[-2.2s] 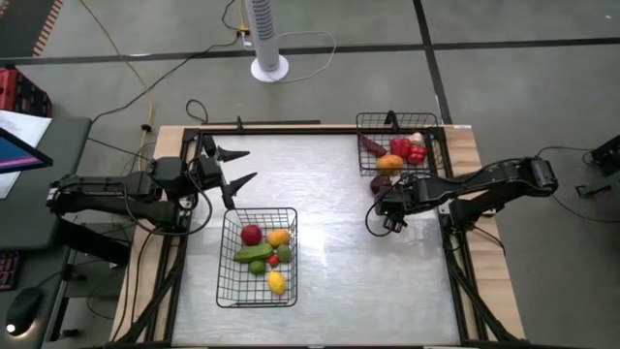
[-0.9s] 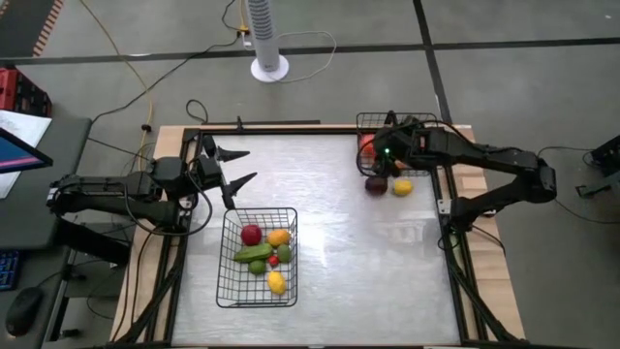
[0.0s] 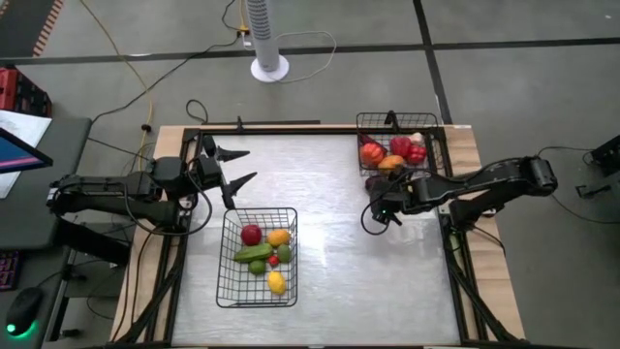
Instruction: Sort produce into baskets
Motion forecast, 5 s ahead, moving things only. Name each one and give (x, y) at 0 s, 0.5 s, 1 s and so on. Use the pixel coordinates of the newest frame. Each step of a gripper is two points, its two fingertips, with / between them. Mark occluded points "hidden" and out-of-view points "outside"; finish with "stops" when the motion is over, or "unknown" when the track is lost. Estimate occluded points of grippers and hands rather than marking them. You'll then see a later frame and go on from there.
dark red apple: (376, 185) (376, 185) (375, 186) (360, 188) (306, 223) (281, 248) (275, 261) stops
robot's right gripper: (375, 199)/(384, 181) (371, 201)/(380, 180) (374, 195)/(380, 179) (360, 198)/(367, 181) (307, 239)/(309, 217) (292, 252)/(290, 224) (367, 210)/(374, 191) (397, 203)/(408, 188) (400, 192)/(412, 178) (400, 192)/(407, 182) (382, 192)/(387, 183)

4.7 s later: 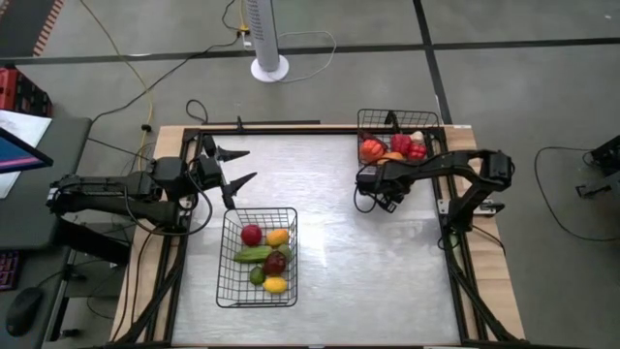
yellow lemon: hidden hidden (308, 242) (303, 265) (303, 268) (303, 268) (303, 267) (307, 255) (303, 238) (280, 249) (274, 243)
robot's right gripper: (400, 192)/(406, 183) (357, 201)/(362, 190) (318, 225)/(318, 211) (321, 240)/(322, 222) (318, 267)/(315, 248) (310, 279)/(305, 254) (300, 285)/(295, 260) (304, 268)/(302, 251) (313, 232)/(314, 216) (285, 257)/(281, 240) (298, 239)/(296, 217)

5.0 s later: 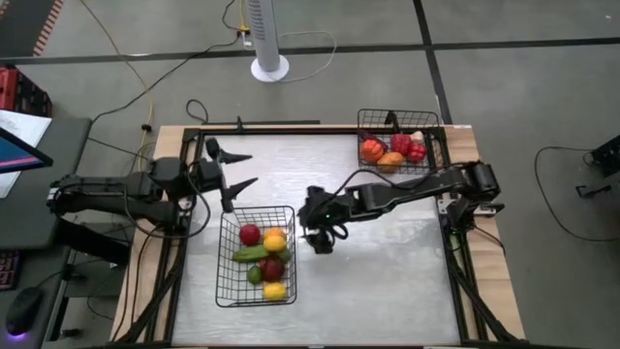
robot's left gripper: (252, 156)/(257, 175) (241, 149)/(249, 168) (232, 140)/(239, 157) (235, 145)/(243, 160) (225, 153)/(231, 168) (233, 162)/(239, 177) (235, 176)/(237, 191) (239, 179)/(242, 194) (231, 165)/(238, 178) stops
robot's right gripper: (298, 239)/(296, 217) (336, 209)/(339, 192) (362, 213)/(360, 195) (372, 206)/(368, 191) (386, 196)/(385, 181) (397, 193)/(397, 177) (389, 194)/(389, 179) stops

